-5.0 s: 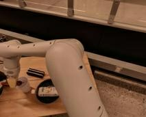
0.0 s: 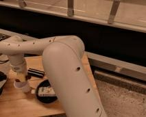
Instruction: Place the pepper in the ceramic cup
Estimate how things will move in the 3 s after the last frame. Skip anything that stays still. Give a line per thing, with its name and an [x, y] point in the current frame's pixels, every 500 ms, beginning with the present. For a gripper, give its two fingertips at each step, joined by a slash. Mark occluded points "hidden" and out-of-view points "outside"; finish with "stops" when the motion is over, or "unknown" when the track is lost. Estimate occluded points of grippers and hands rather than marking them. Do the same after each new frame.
red pepper: [23, 79] [23, 80] [23, 82] [23, 82] [23, 82] stops
robot's right gripper: [24, 83]/[25, 79] [24, 84]/[25, 81] [24, 86]/[24, 82] [24, 86]/[25, 83] [25, 86]/[26, 80] [22, 91]/[26, 77] [22, 92]/[26, 78]

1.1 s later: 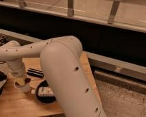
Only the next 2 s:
robot's right gripper: [24, 86]/[24, 83] [24, 86]/[24, 83] [24, 87]/[26, 79] [23, 92]/[27, 77] [22, 93]/[27, 77]

